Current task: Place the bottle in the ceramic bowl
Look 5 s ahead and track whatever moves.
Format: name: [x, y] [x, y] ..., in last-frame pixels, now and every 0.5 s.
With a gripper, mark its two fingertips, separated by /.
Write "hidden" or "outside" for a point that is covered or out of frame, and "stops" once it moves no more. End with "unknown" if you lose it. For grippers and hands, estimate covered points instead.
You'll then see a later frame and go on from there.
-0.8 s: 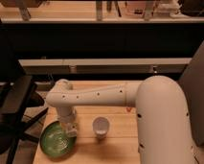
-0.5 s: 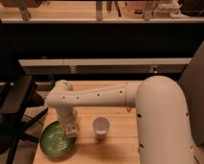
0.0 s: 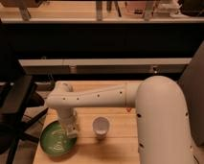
robot's right gripper: [73, 130]/[69, 131] [77, 130]/[66, 132] [78, 130]/[66, 132] [79, 130]/[66, 132] [80, 129]/[66, 132] [81, 129]/[65, 132] [84, 128]/[63, 132] [83, 128]/[65, 132] [87, 127]/[66, 132] [85, 128]/[69, 131] [87, 129]/[67, 133]

